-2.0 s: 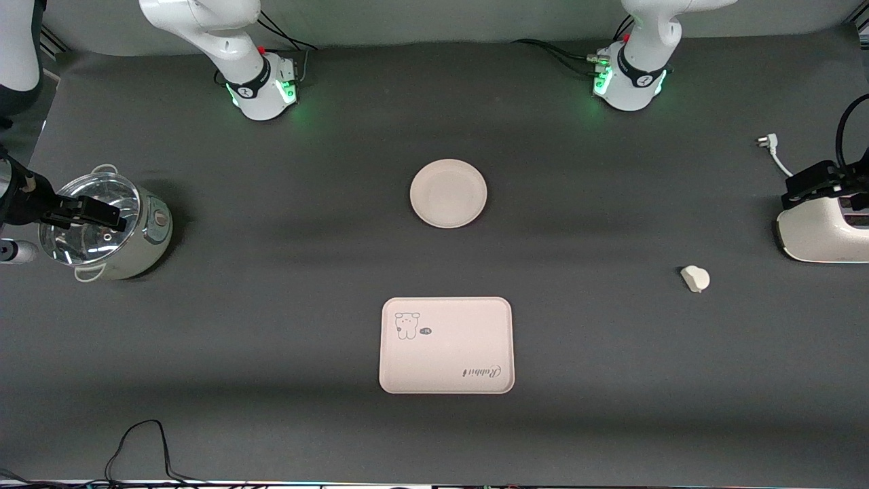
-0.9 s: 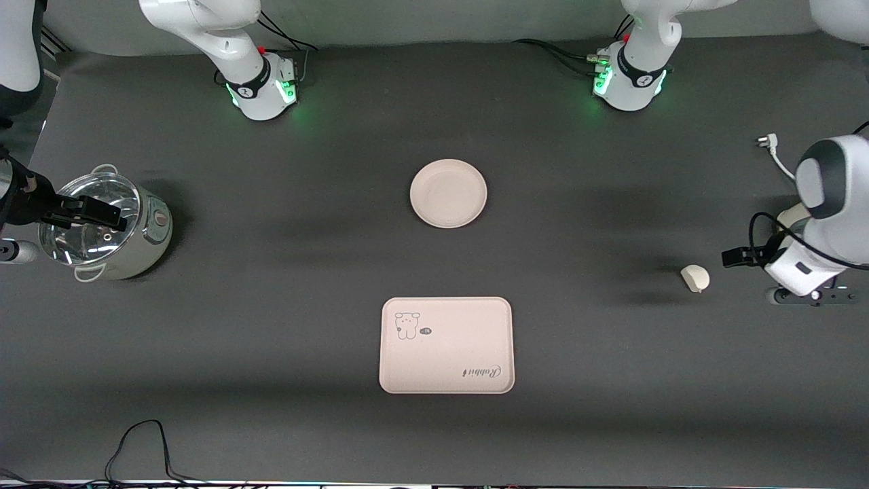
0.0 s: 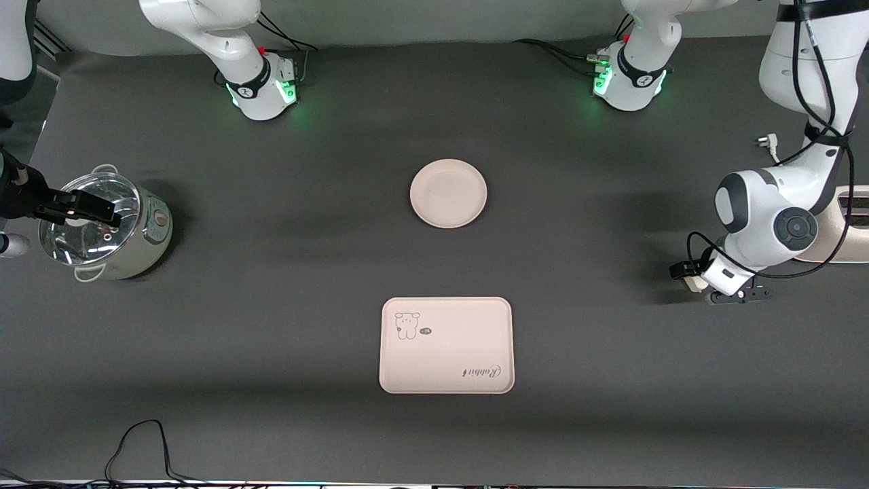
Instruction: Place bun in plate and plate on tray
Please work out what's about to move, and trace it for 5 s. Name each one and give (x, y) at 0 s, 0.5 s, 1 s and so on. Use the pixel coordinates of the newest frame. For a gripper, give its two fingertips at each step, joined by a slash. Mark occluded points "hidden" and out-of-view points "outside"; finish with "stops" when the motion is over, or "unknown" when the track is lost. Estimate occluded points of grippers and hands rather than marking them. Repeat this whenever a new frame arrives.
small white bun: (695, 278) (690, 281) (597, 247) hidden hidden hidden hidden (449, 208) stops
robot's left gripper: (675, 275)/(710, 271) (678, 273)/(689, 272) (613, 240)/(618, 240) (457, 190)/(461, 189) (445, 198)/(451, 197) (436, 207)/(465, 204) (470, 227)/(512, 224) (701, 248)/(756, 245) (746, 196)/(805, 190) (769, 199)/(831, 196) (756, 197)/(819, 196)
robot's right gripper: (66, 219)/(117, 222) (66, 219)/(116, 222) (66, 219)/(116, 221) (69, 218)/(119, 221) (70, 218)/(119, 221) (72, 218)/(121, 221) (129, 213)/(178, 211) (265, 186)/(315, 187) (386, 146)/(432, 144) (361, 168)/(399, 161) (388, 193)/(417, 188)

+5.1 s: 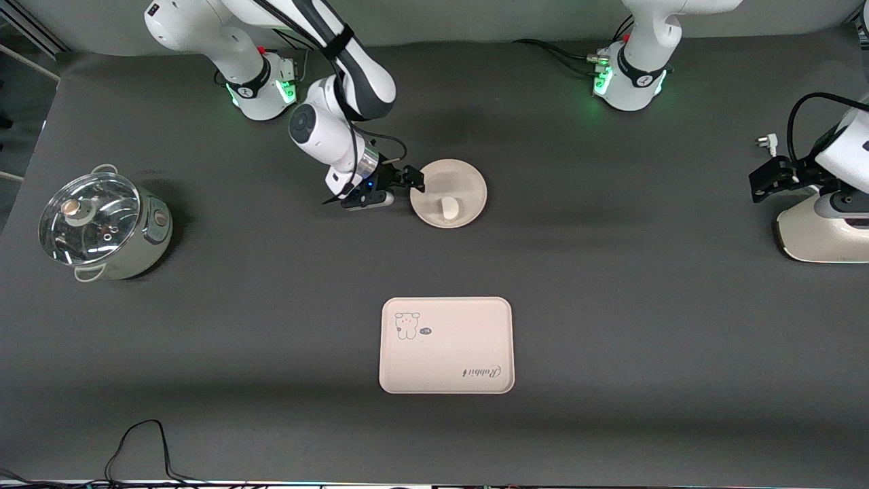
small white bun: (449, 208) (449, 208) (449, 208) (448, 206) (444, 198) (439, 190) (431, 191) (422, 195) (419, 215) (426, 270) (426, 308)
round cream plate: (448, 193) (448, 193) (448, 193) (449, 194) (454, 198) (458, 202) (453, 205) (445, 207) (444, 229) (450, 286) (449, 327)
robot's right gripper: (392, 194)/(421, 189) (392, 203)/(421, 199) (401, 201)/(423, 197) (407, 202)/(420, 199) (416, 204)/(419, 203) (420, 205)/(421, 205) (417, 208)/(418, 207) (396, 215)/(397, 215) (395, 230)/(396, 230) (408, 294)/(409, 294) (402, 330)/(404, 330)

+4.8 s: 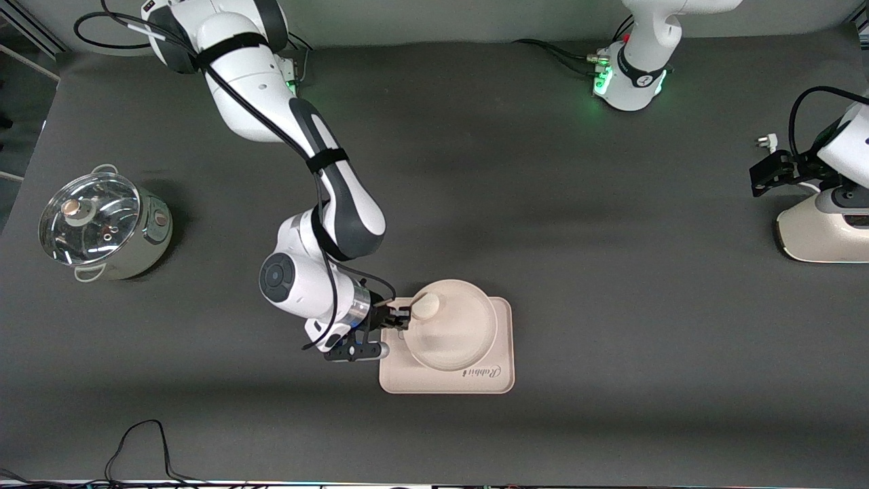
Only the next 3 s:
robot's right gripper: (403, 325)/(405, 325) (403, 333)/(404, 333) (400, 336)/(411, 336) (374, 324)/(410, 326) (253, 249)/(299, 247) (109, 194)/(162, 190) (80, 205)/(132, 204)

